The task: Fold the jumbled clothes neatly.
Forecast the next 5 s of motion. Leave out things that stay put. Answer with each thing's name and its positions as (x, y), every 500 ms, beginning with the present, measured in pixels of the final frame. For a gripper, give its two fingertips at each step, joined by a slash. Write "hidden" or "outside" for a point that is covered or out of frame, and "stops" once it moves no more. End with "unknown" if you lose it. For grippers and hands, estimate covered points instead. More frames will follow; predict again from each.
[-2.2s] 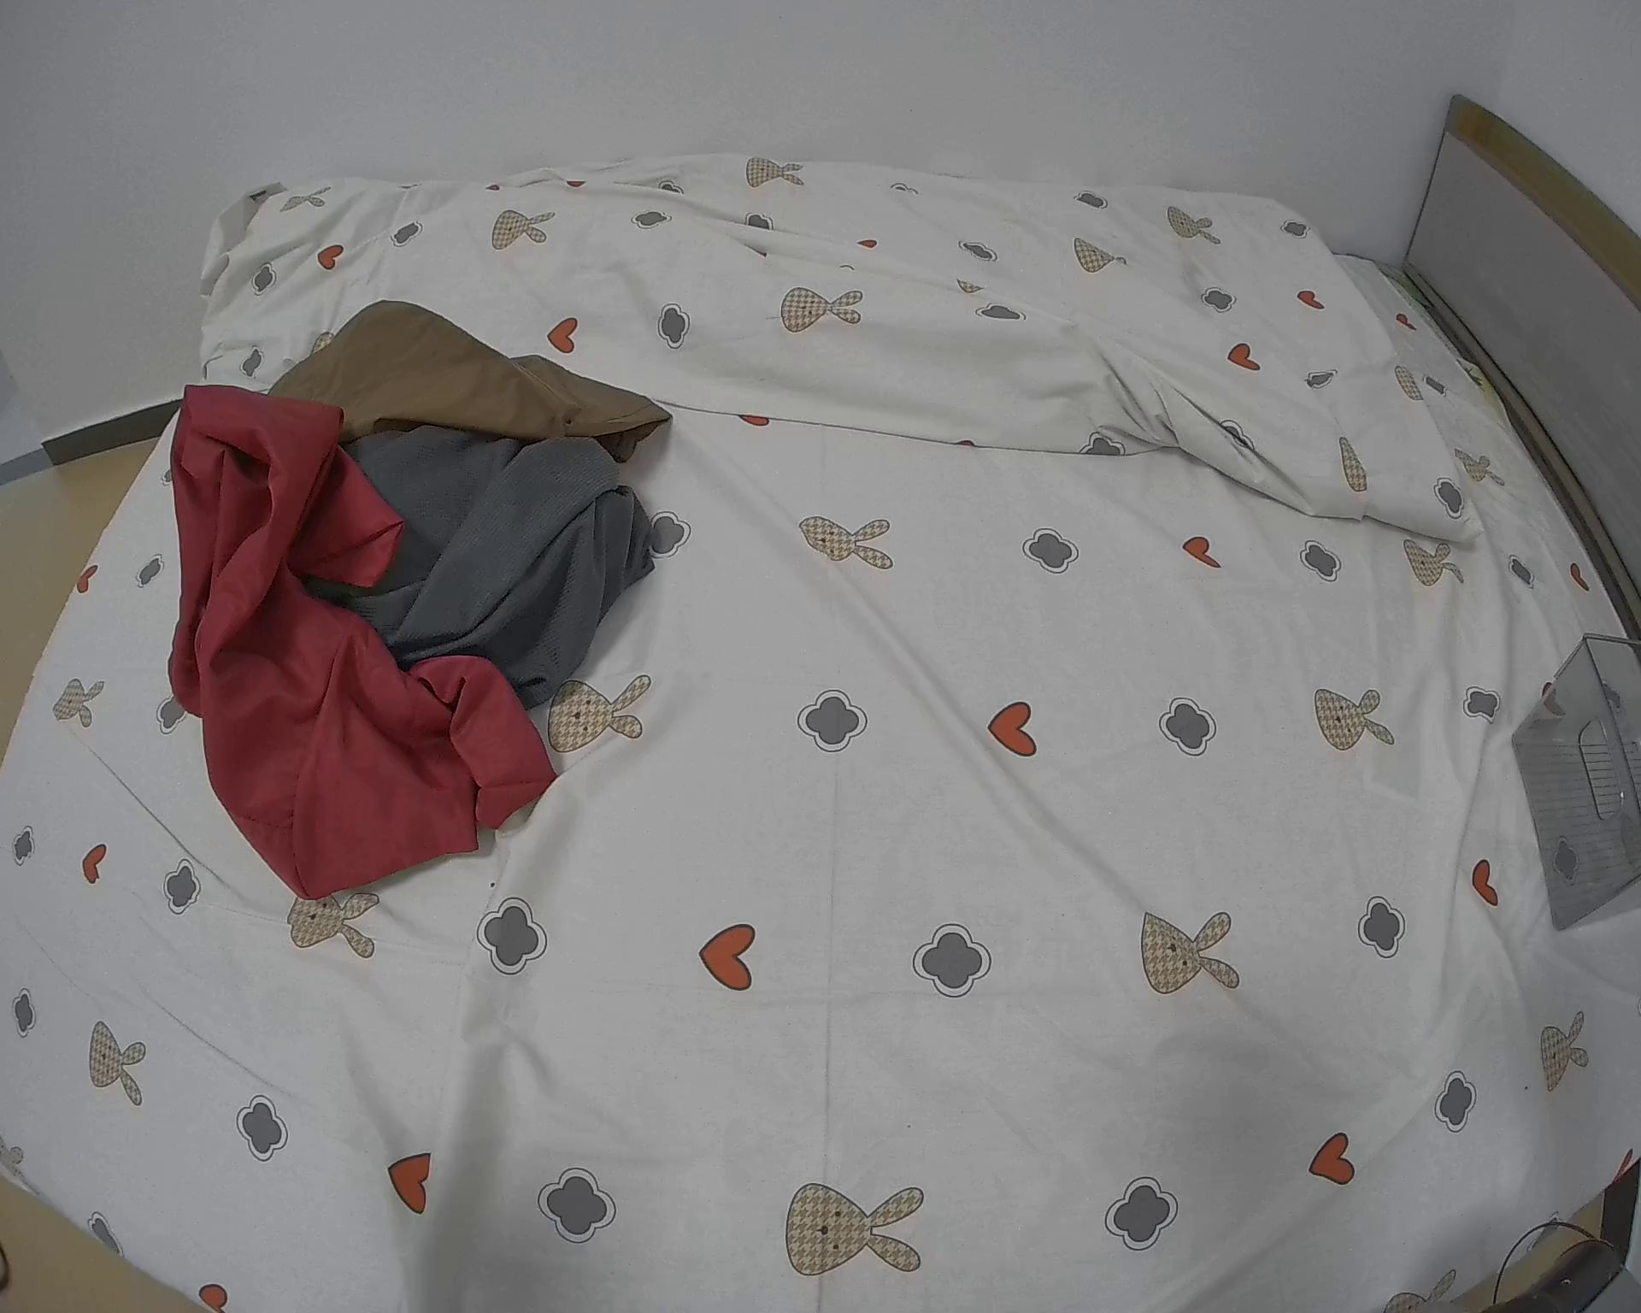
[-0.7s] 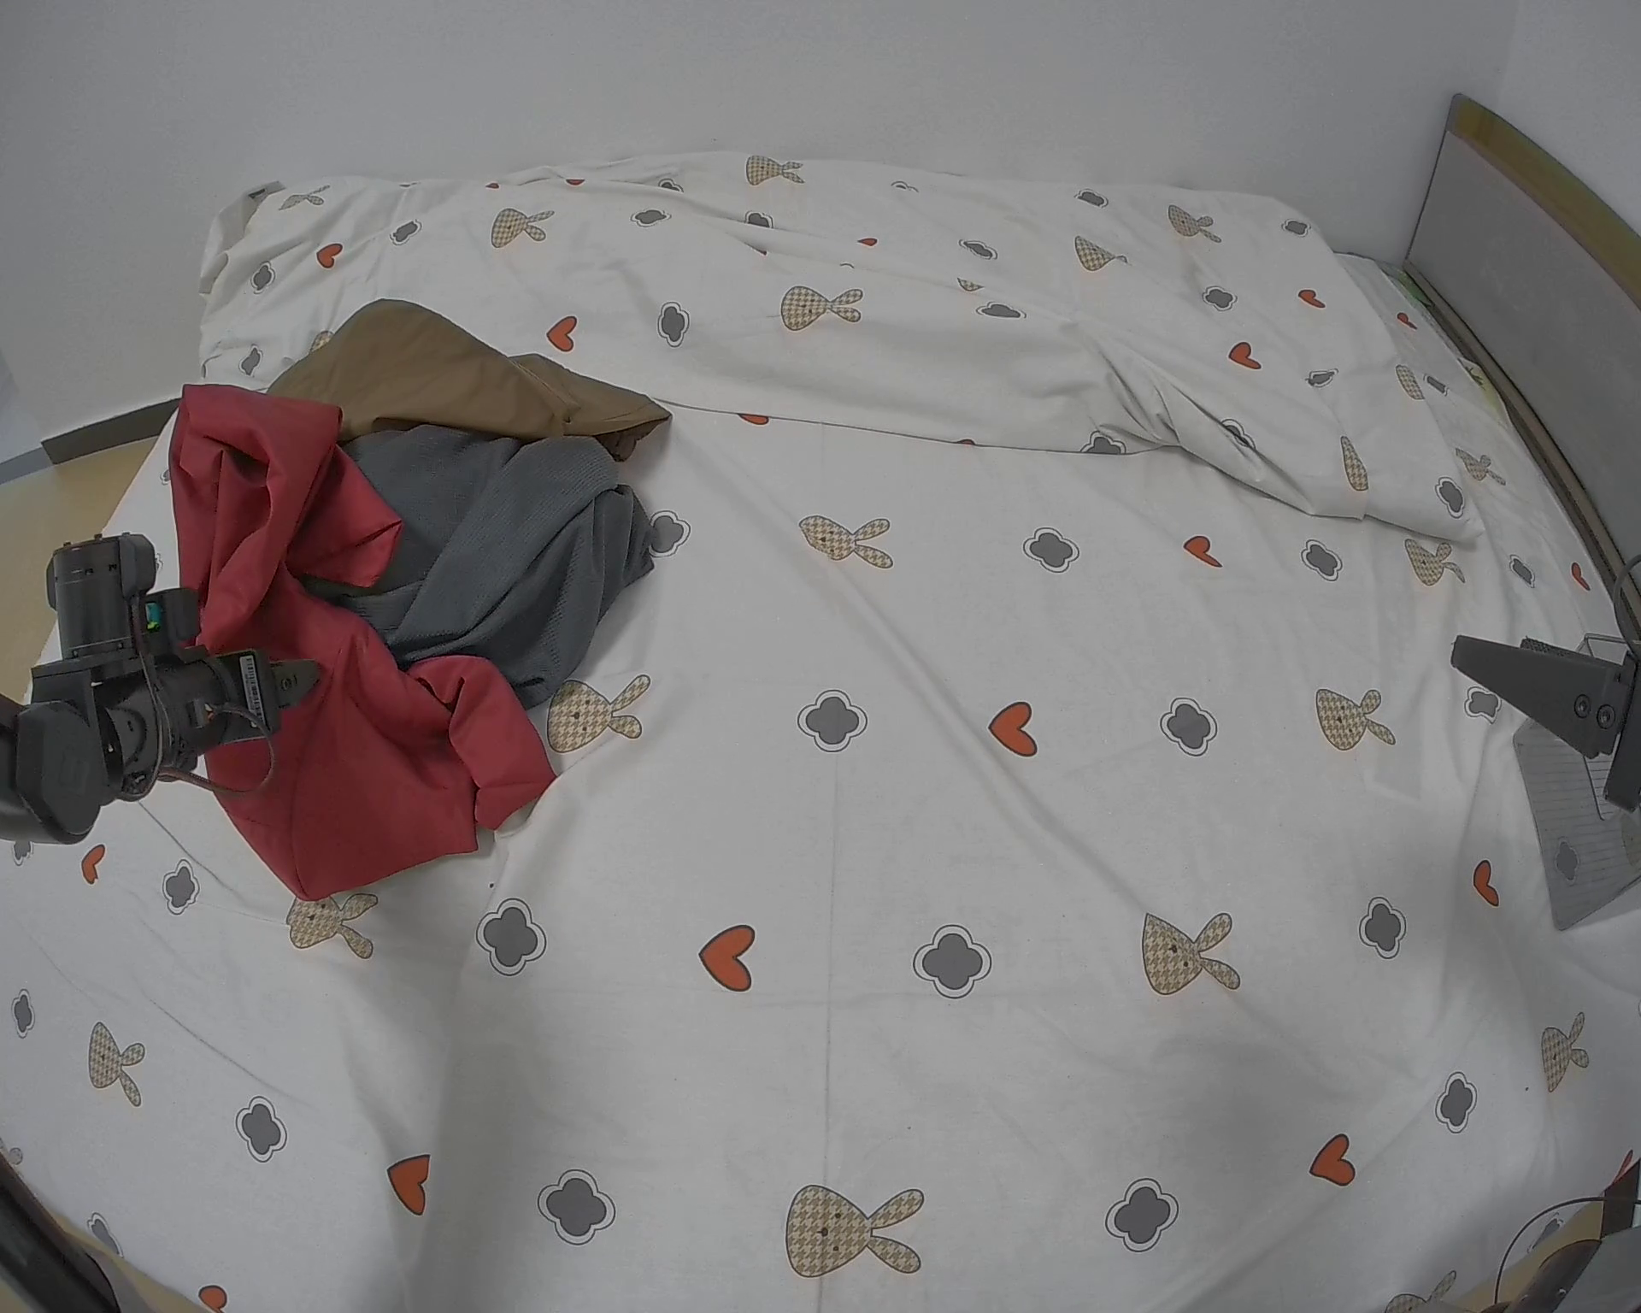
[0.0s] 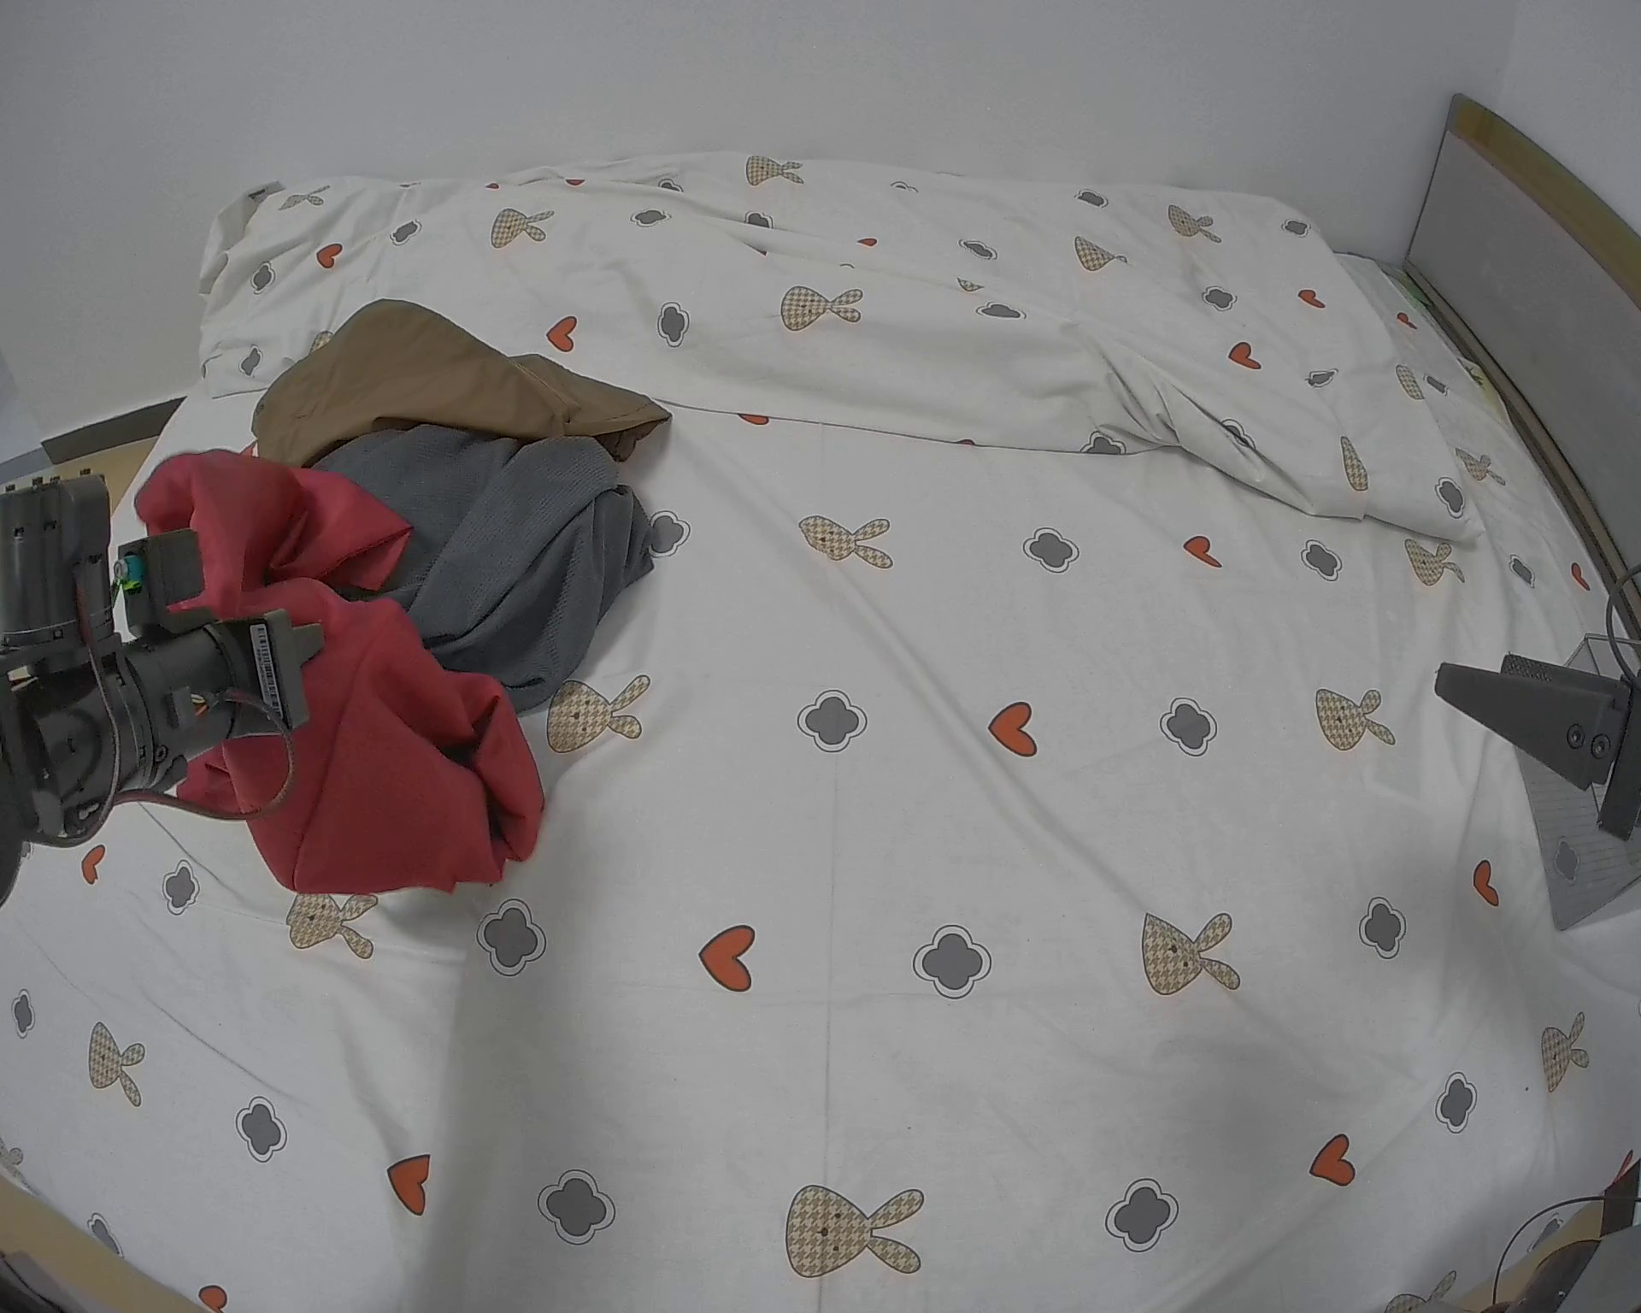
red shirt: (338, 697) (518, 698) (743, 674) (831, 785) (728, 826) (723, 826) (723, 823) (723, 821) (720, 819) (731, 814) (832, 784)
robot's left gripper: (316, 630)/(324, 630) (389, 348)/(399, 345) (802, 394)/(818, 391) (1040, 466)/(1159, 461) (822, 627)/(1042, 639) (763, 746)/(1002, 799) (417, 722)/(634, 730) (248, 727)/(395, 716) (151, 779)/(238, 786) (169, 787)/(265, 794) (168, 784)/(263, 789)
robot's right gripper: (1455, 668)/(1513, 667) (1437, 705)/(1496, 692) (1409, 755)/(1471, 726) (1376, 796)/(1446, 757) (1348, 835)/(1423, 785) (1321, 879)/(1402, 822) (1097, 981)/(1214, 930) (966, 910)/(1087, 903) (948, 804)/(1060, 825) (1007, 809)/(1018, 811) (1196, 653)/(1206, 656)

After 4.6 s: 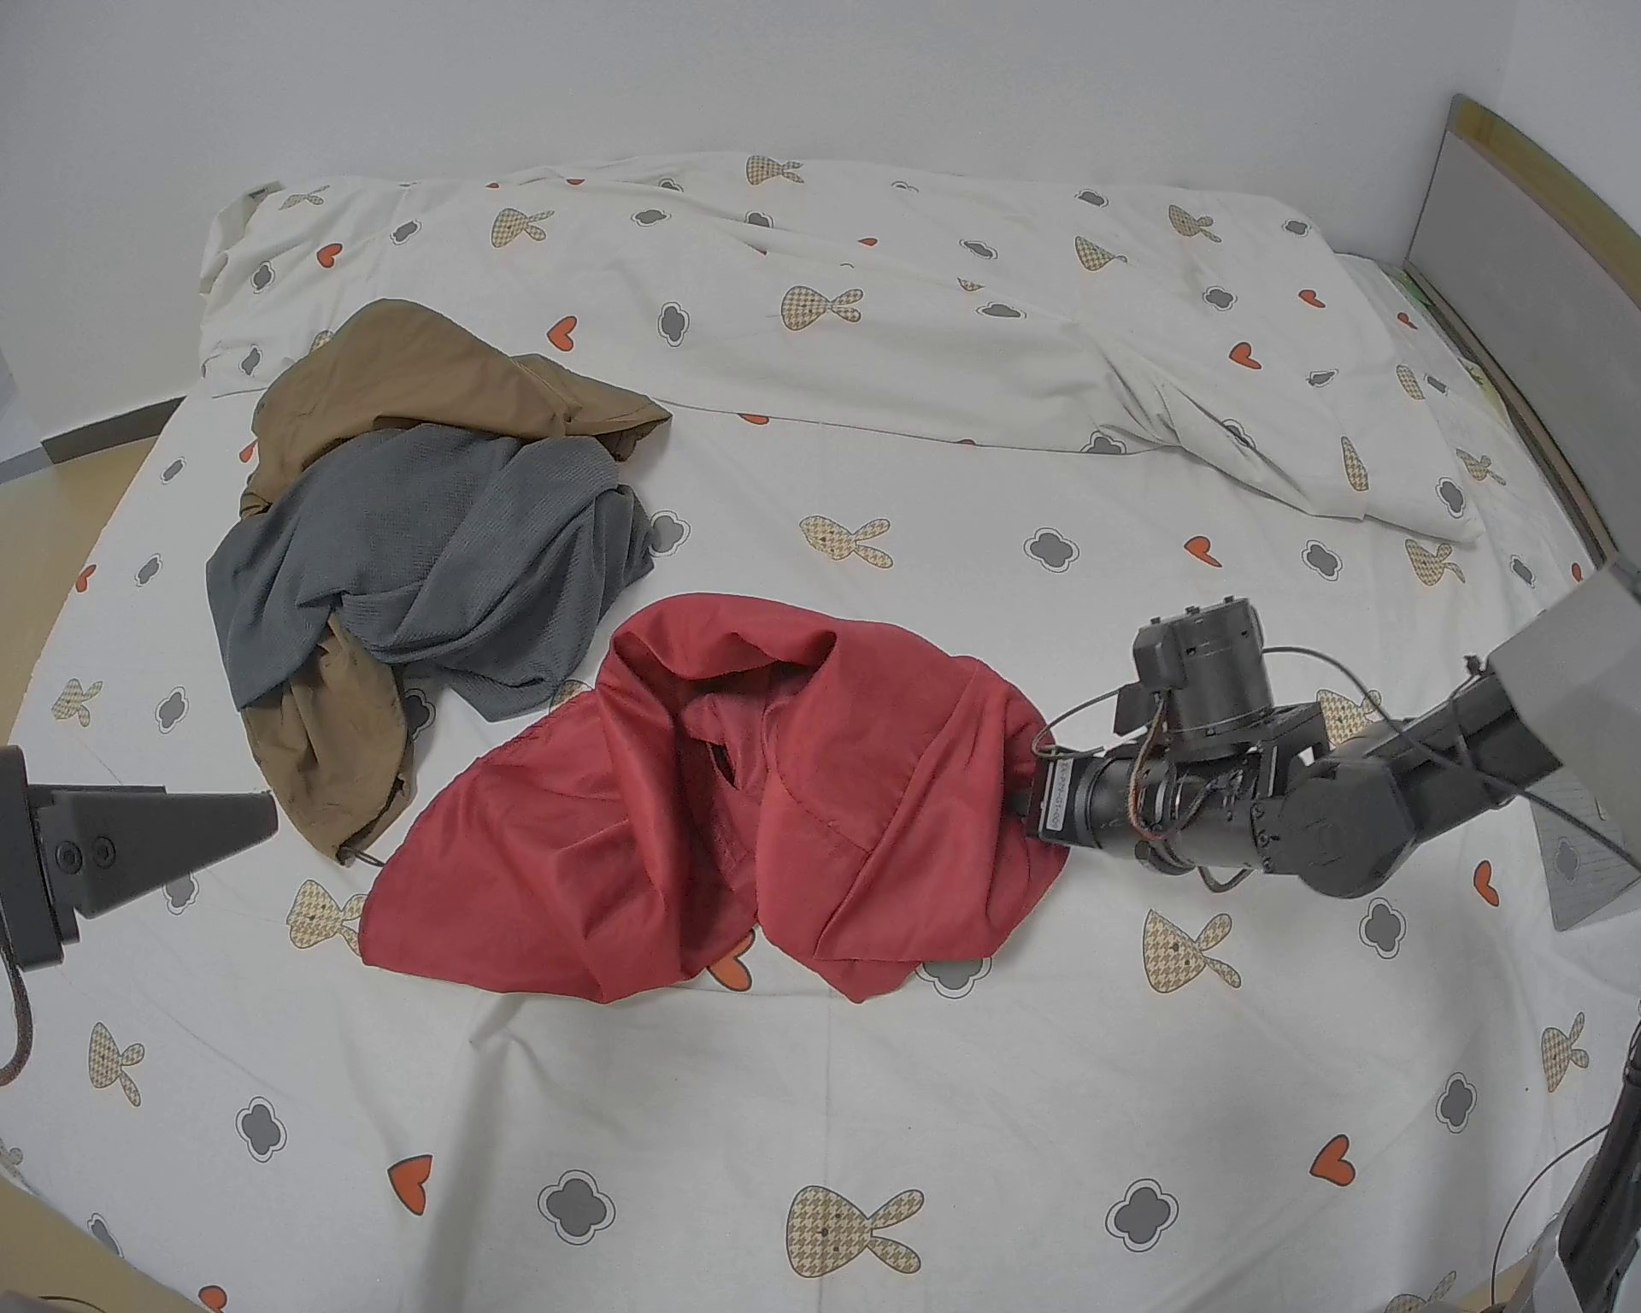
red shirt: (733, 813) (856, 777) (933, 762) (938, 768) (920, 780) (887, 790) (887, 790) (887, 790) (887, 788) (891, 787) (914, 792)
robot's left gripper: (170, 788)/(266, 794) (167, 783)/(262, 787) (164, 769)/(257, 769) (162, 764)/(257, 758) (164, 770)/(260, 767) (167, 779)/(265, 781) (172, 781)/(271, 784) (180, 784)/(281, 788) stops
robot's right gripper: (1021, 791)/(1032, 794) (1265, 618)/(1275, 621) (1445, 520)/(1454, 525) (1479, 485)/(1487, 491) (1342, 590)/(1436, 629) (1328, 737)/(1422, 709) (1093, 926)/(1211, 863) (1018, 904)/(1142, 849) (1072, 895)/(1082, 891) (1210, 830)/(1221, 827) (1446, 765)/(1453, 766)

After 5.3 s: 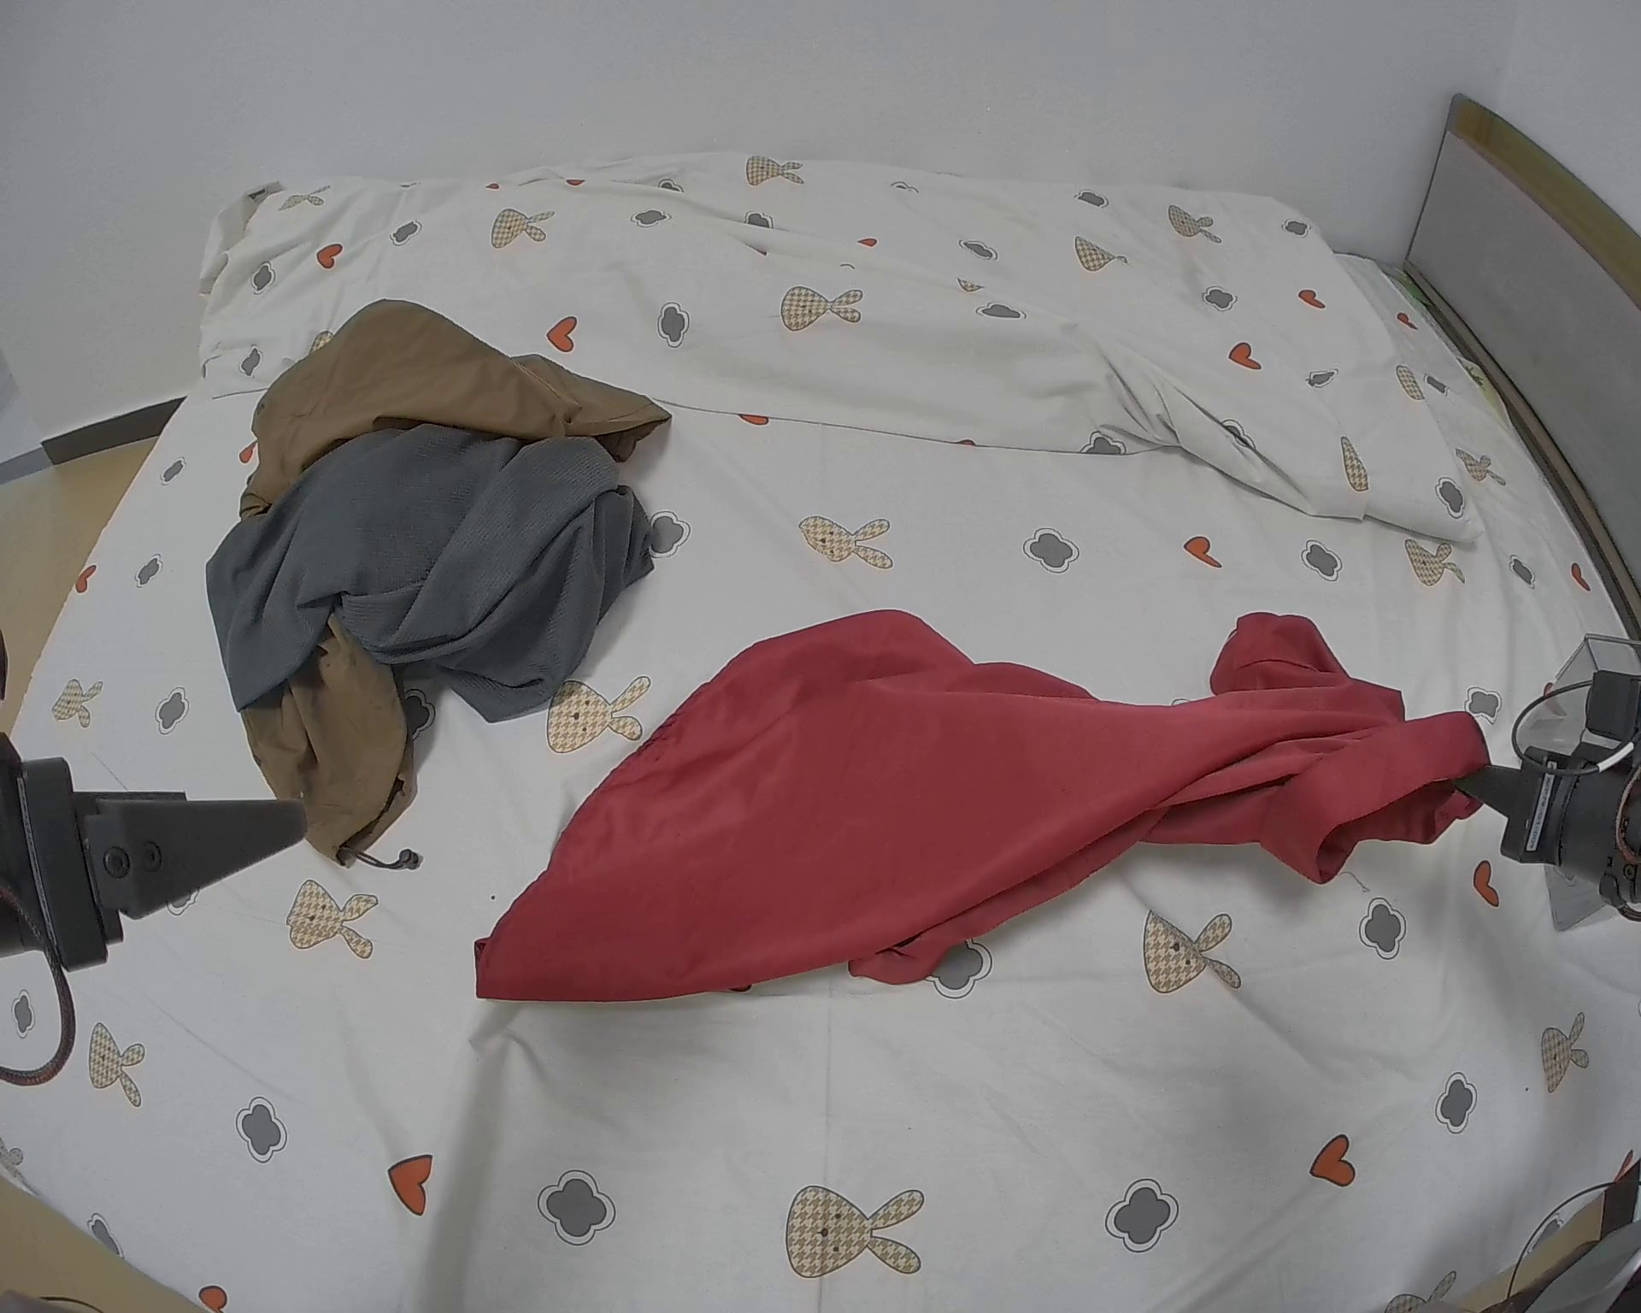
red shirt: (938, 800) (942, 809) (954, 818) (954, 818) (954, 817) (969, 809) (1043, 812) (1131, 820) (1144, 816) (1144, 815) (1144, 803)
robot's left gripper: (190, 793)/(297, 800) (191, 794)/(298, 800) (191, 794)/(297, 801) (189, 794)/(295, 801) (187, 793)/(293, 800) (188, 796)/(294, 803) (262, 794)/(385, 797) (459, 835)/(640, 897) (690, 957)/(878, 1051) (715, 994)/(856, 1095) (746, 983)/(870, 1086)
robot's right gripper: (1462, 769)/(1469, 771) (1406, 822)/(1493, 831) (1286, 910)/(1378, 913) (1130, 938)/(1237, 946) (1132, 886)/(1148, 889) (1278, 763)/(1284, 767) (1551, 586)/(1549, 595) outside outside (1630, 523)/(1625, 532) outside

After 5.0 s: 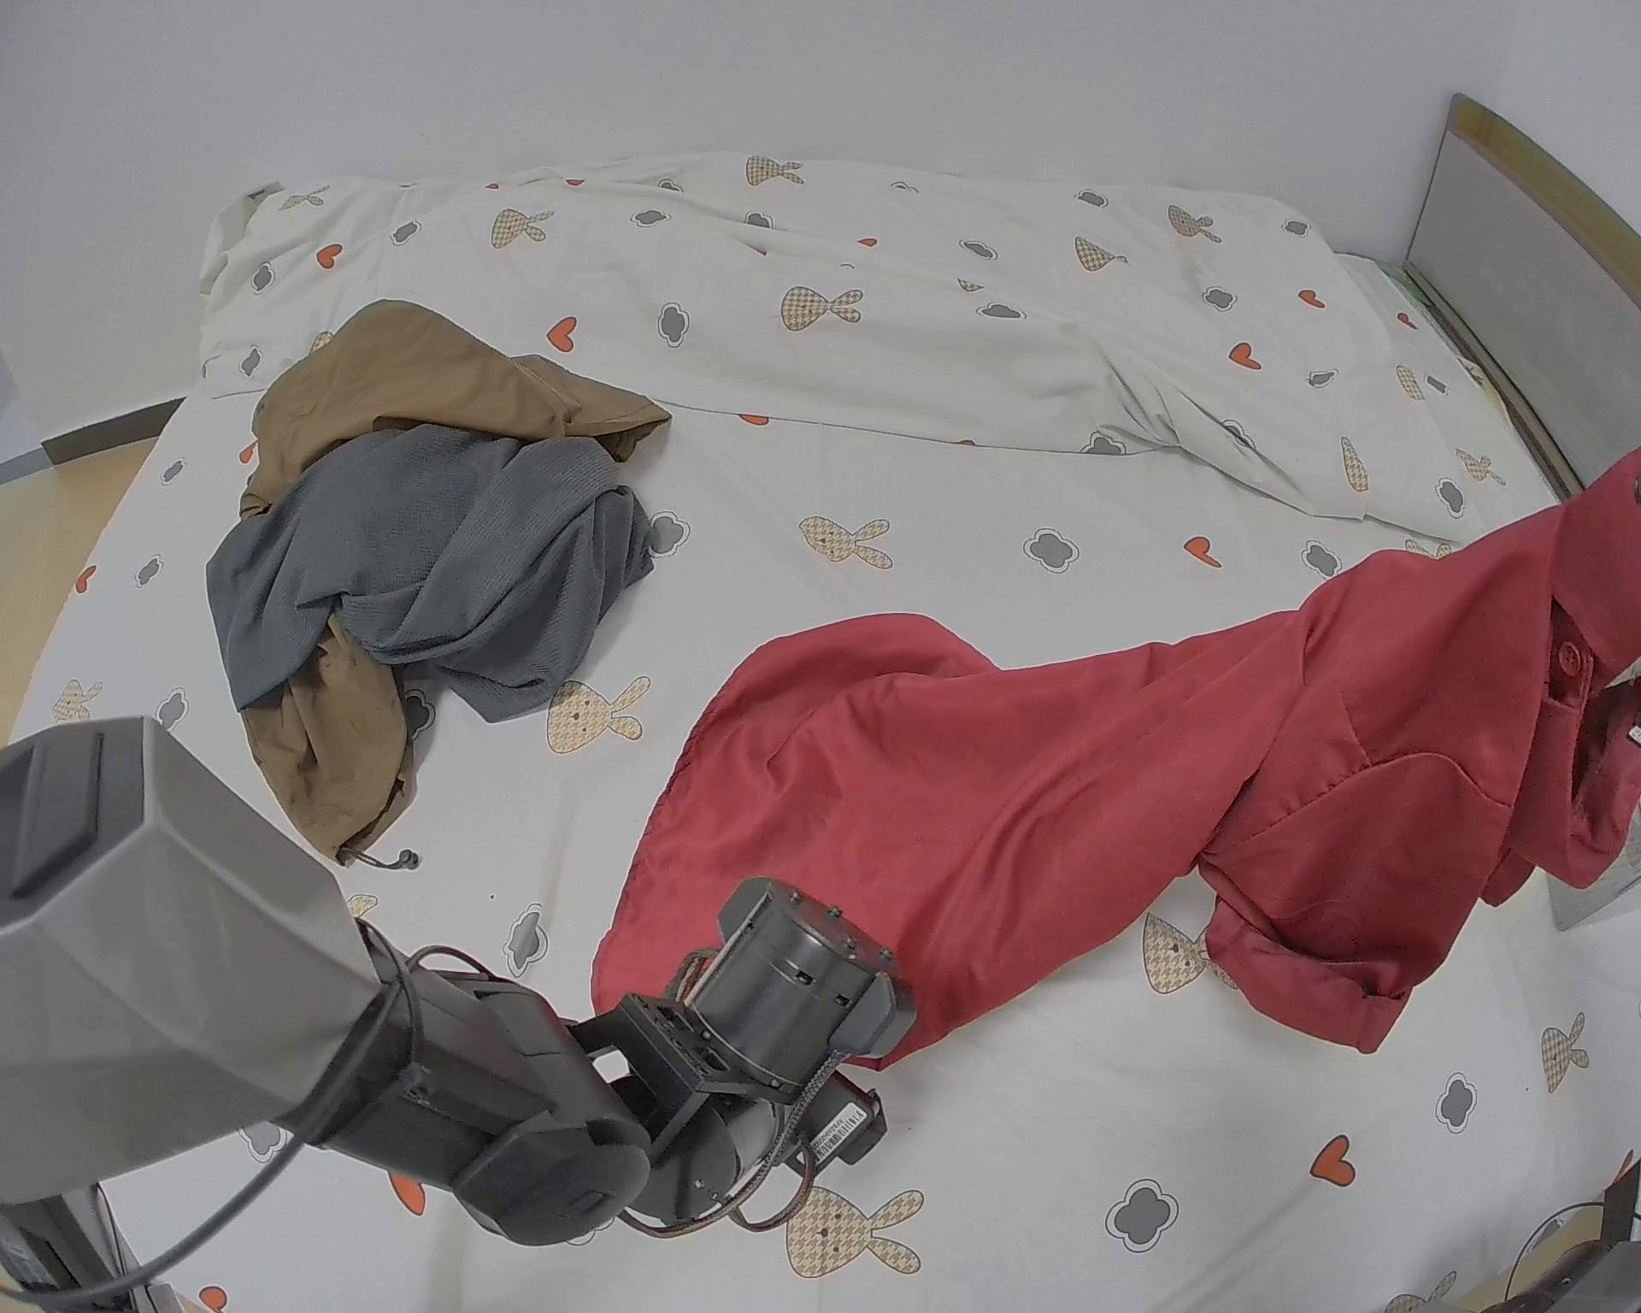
red shirt: (1144, 803) (1147, 795) (1145, 787) (1068, 782) (892, 780) (844, 786) (848, 836) (856, 898) (896, 863) (935, 828) (956, 808)
robot's left gripper: (746, 983)/(870, 1086) (788, 979)/(845, 1025) (746, 887)/(752, 891) (481, 689)/(490, 692) (257, 670)/(264, 671) (148, 630)/(153, 630) (158, 713)/(163, 715) (226, 758)/(232, 760) (424, 603)/(431, 603) (540, 697)/(618, 699) (461, 1008)/(588, 1033)
robot's right gripper: outside outside (1624, 527)/(1621, 533) outside/(1639, 551) (1625, 639)/(1629, 639) outside outside outside (1574, 568)/(1579, 570) (1322, 509)/(1381, 531) (1227, 509)/(1318, 557)

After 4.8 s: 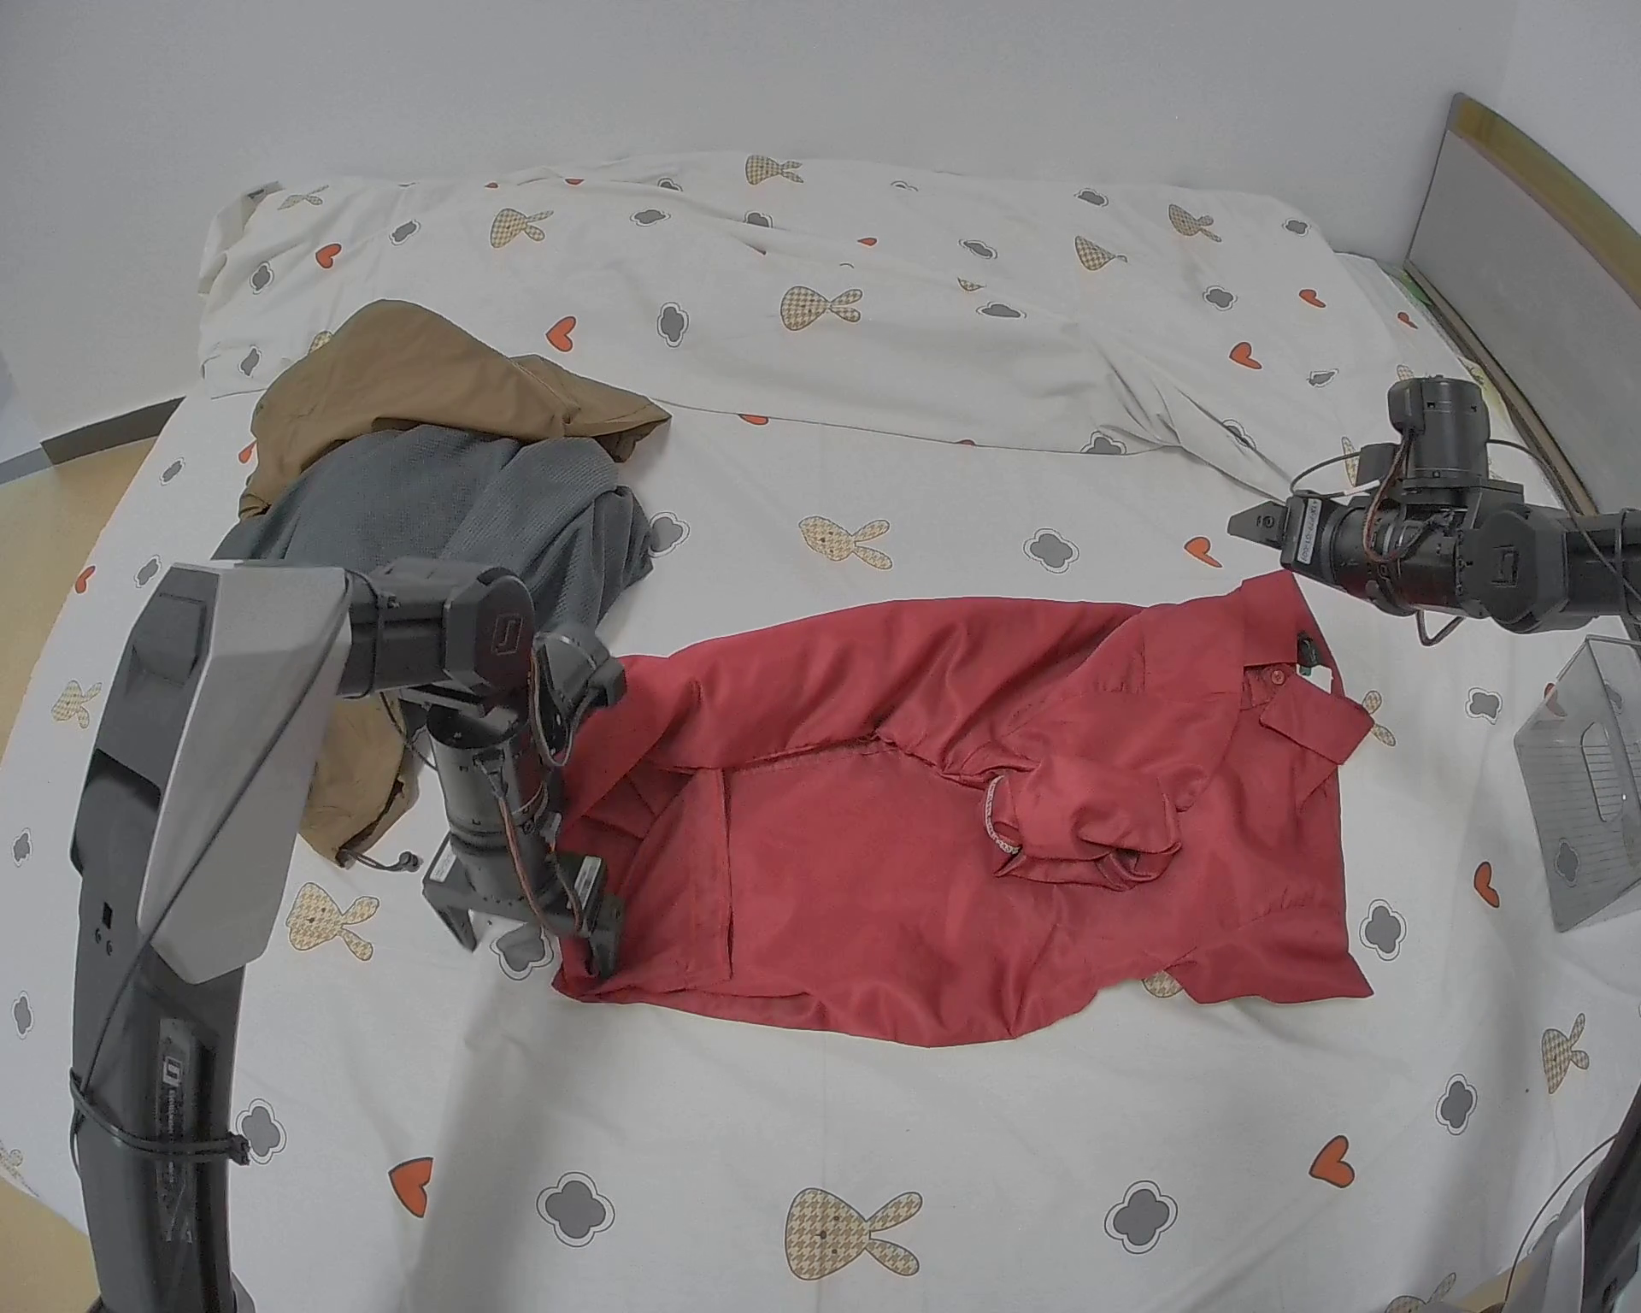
red shirt: (959, 808) (951, 808) (943, 808) (938, 808) (938, 808) (938, 808) (938, 808) (941, 810) (980, 810) (1021, 821) (995, 844)
robot's left gripper: (480, 945)/(605, 975) (432, 976)/(561, 995) (300, 784)/(445, 813) (318, 622)/(456, 634) (366, 753)/(454, 765) (336, 768)/(420, 784) (339, 774)/(423, 792) (346, 781)/(430, 799) (347, 783)/(432, 801) (355, 788)/(440, 807) (361, 794)/(446, 815)
robot's right gripper: (1236, 521)/(1330, 560) (1267, 494)/(1351, 557) (1306, 657)/(1390, 693) (1341, 750)/(1409, 770) (1358, 879)/(1407, 891) (1313, 869)/(1360, 891) (1279, 844)/(1320, 885) (1294, 857)/(1297, 862) (1411, 750)/(1413, 757) (1479, 699)/(1481, 707) (1410, 795)/(1439, 854)

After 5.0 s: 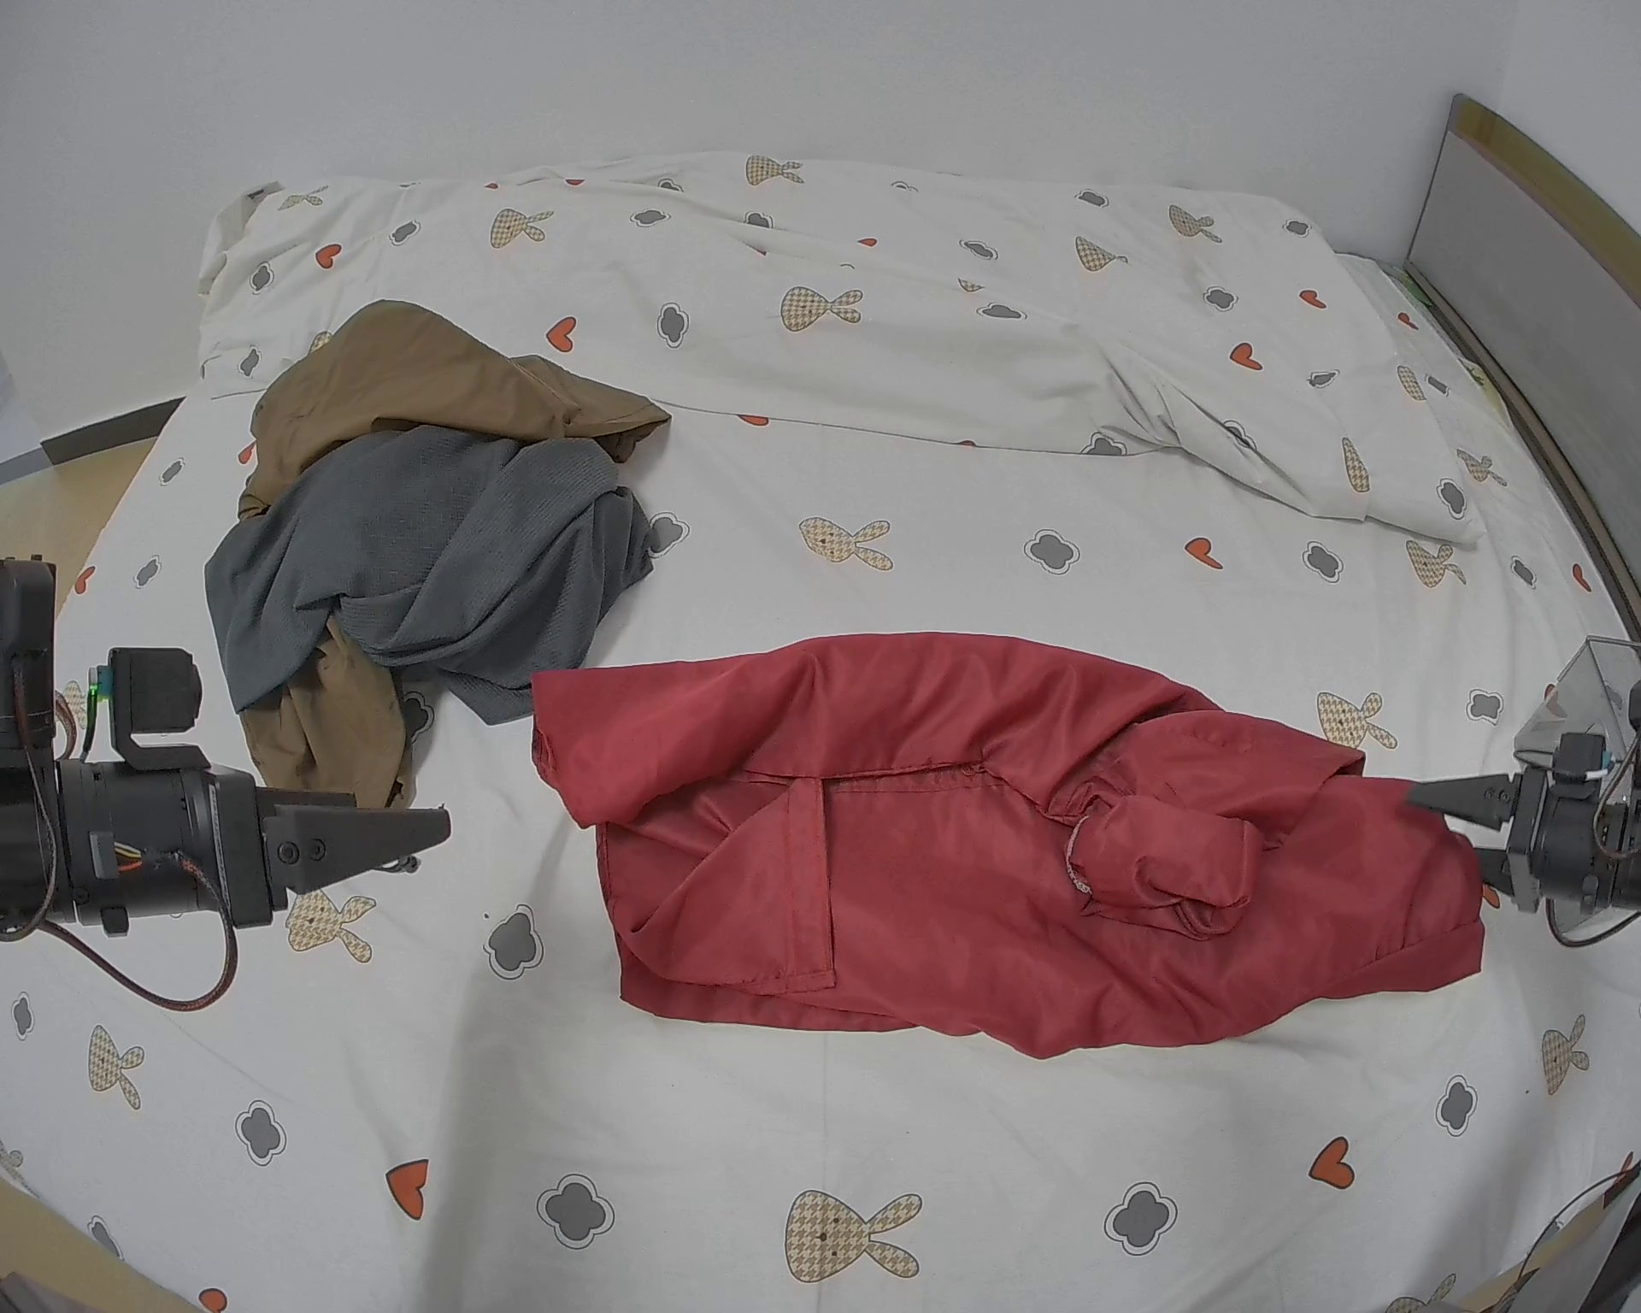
red shirt: (995, 844) (985, 849) (977, 851) (978, 851) (981, 851) (982, 851) (982, 851) (990, 847) (1052, 807) (1075, 785) (1061, 786)
robot's left gripper: (361, 794)/(446, 815) (366, 802)/(452, 825) (367, 803)/(453, 826) (369, 807)/(455, 830) (368, 801)/(455, 822) (367, 798)/(454, 818) (370, 803)/(457, 823) (371, 807)/(458, 828) (373, 810)/(460, 831) (375, 813)/(462, 835) (384, 821)/(472, 844)
robot's right gripper: (1410, 795)/(1439, 854) (1360, 951)/(1399, 972) (1281, 1008)/(1330, 1014) (1281, 906)/(1323, 952) (1437, 792)/(1473, 856) (1422, 811)/(1460, 878) (1329, 821)/(1369, 886) (1346, 829)/(1350, 836) (1424, 601)/(1427, 610) (1446, 547)/(1453, 553) (1346, 549)/(1414, 568)

